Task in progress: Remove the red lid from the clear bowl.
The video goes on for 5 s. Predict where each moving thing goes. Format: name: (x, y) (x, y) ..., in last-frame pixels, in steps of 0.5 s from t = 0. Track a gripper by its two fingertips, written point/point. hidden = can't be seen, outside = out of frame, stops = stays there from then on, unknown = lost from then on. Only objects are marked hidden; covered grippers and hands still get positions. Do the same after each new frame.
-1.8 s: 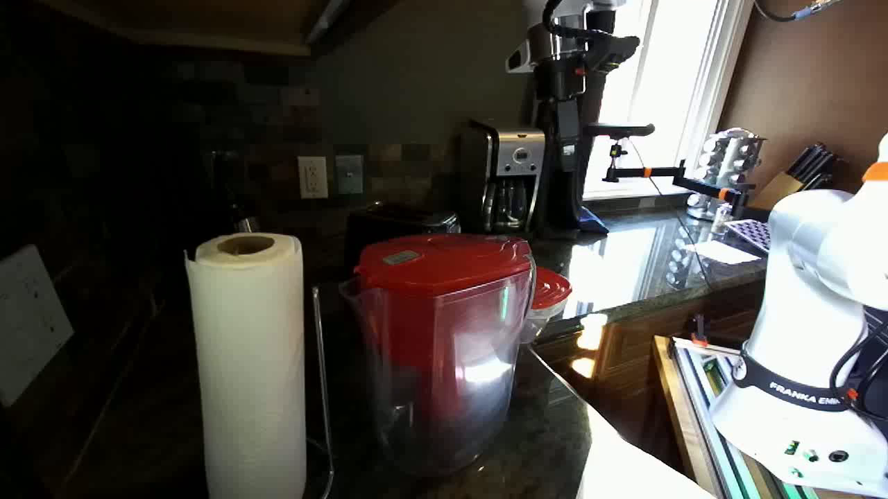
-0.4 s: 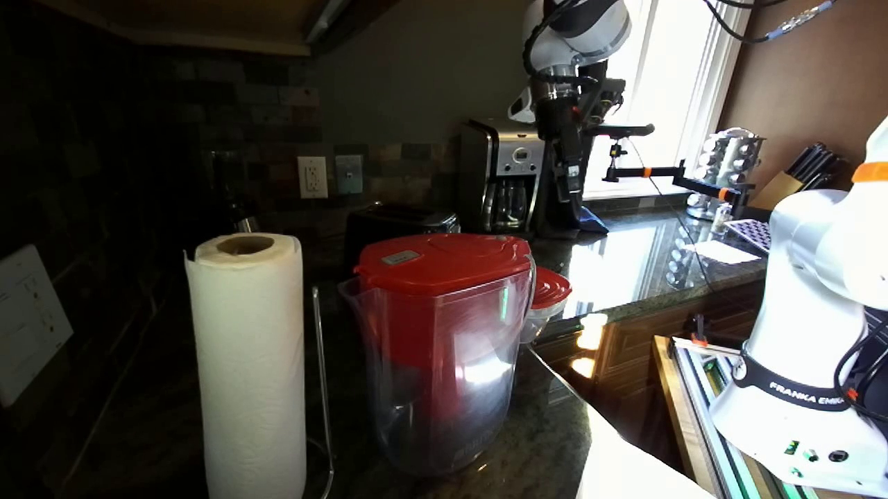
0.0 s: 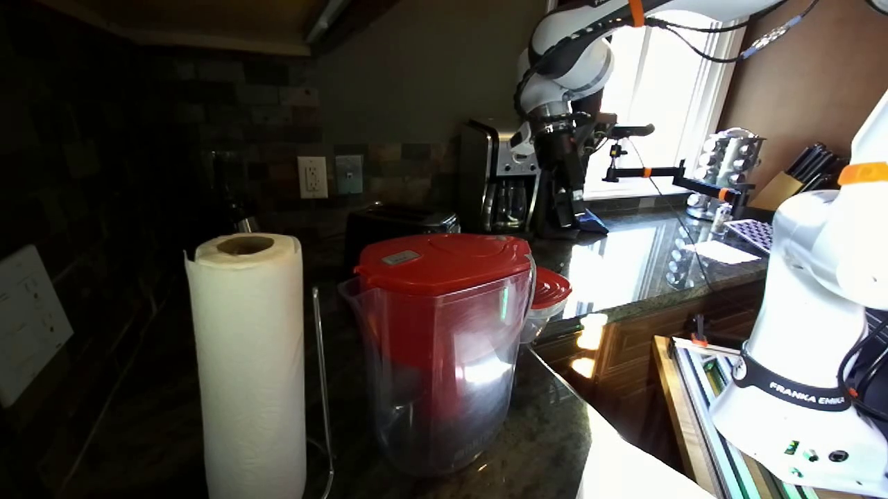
clear bowl: (519, 312) (519, 312) (519, 312) (519, 312) (519, 312) (519, 312) (519, 312) (515, 312) (511, 312) (505, 311) (498, 310)
gripper: (568, 225)/(581, 214) (565, 240)/(578, 229) (563, 239)/(576, 228) (557, 246)/(570, 233) (539, 256)/(552, 245) (526, 267)/(538, 259) (520, 273)/(530, 263) (517, 274)/(523, 268) (514, 269)/(515, 267) (509, 265)/(511, 263) (511, 257)/(511, 256)

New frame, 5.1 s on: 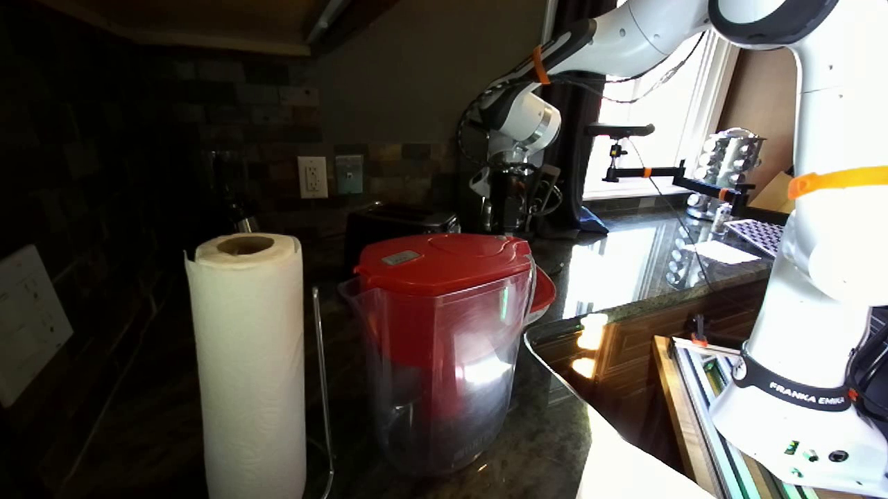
red lid: (506, 287) (497, 287) (490, 285) hidden hidden (487, 258) (487, 256) (490, 267) (496, 284) stops
gripper: (509, 255)/(510, 254) (501, 254)/(501, 252) (498, 247)/(498, 245) (495, 247)/(495, 244) (498, 239)/(497, 235) (499, 229)/(499, 225) (499, 220)/(499, 217) (501, 214)/(500, 210) (502, 207)/(501, 203) (503, 227)/(500, 208) (524, 246)/(516, 221)

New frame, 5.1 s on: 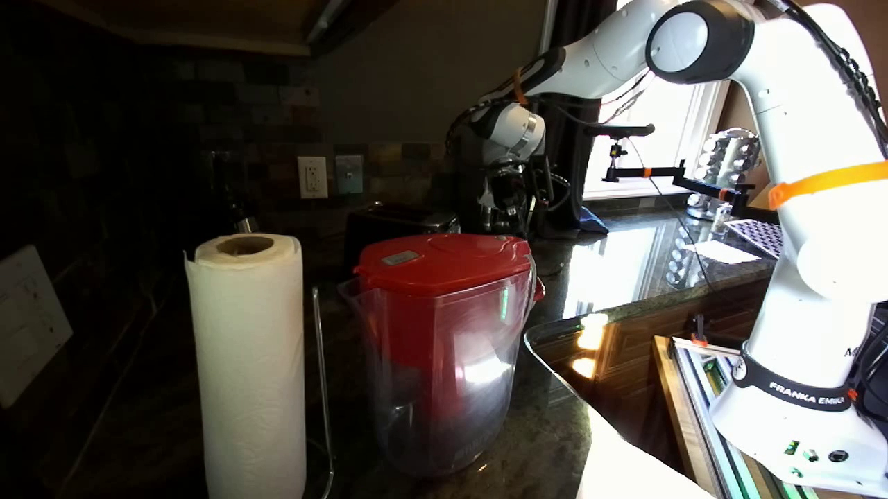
red lid: (497, 284) (497, 284) (497, 284) (497, 284) (493, 283) (491, 278) (499, 269) (512, 257) (527, 246) (547, 239) (551, 243)
gripper: (526, 250)/(518, 226) (519, 267)/(512, 246) (518, 277)/(510, 256) (523, 274)/(515, 251) (521, 274)/(517, 262) (518, 269)/(517, 266) (524, 259)/(523, 255) (529, 247)/(528, 242) (540, 232)/(540, 228) (559, 219)/(559, 217) (564, 216)/(565, 214)

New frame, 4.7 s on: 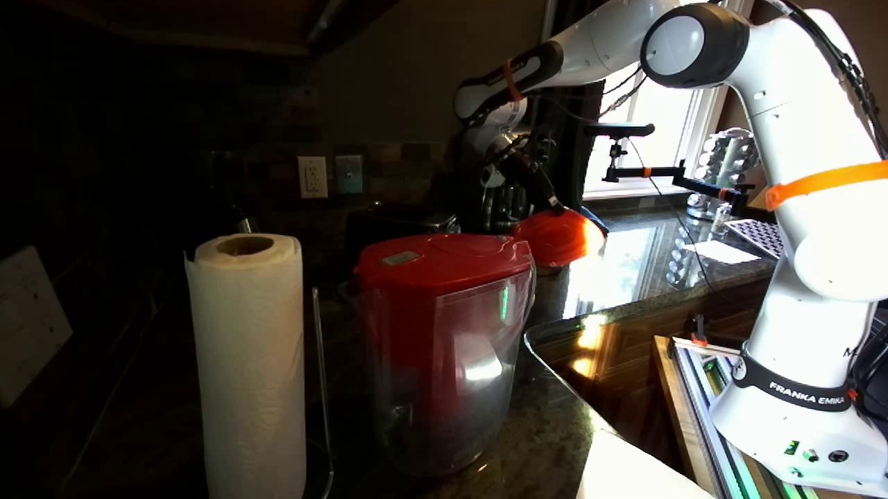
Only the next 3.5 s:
red lid: (558, 237) (546, 248) (534, 259) (530, 273) (533, 287) stops
gripper: (564, 216)/(564, 213) (558, 220)/(558, 219) (548, 233)/(548, 233) (541, 246)/(543, 246) (532, 245)/(537, 245) (526, 237)/(534, 236) (526, 219)/(538, 223) (530, 212)/(544, 218)

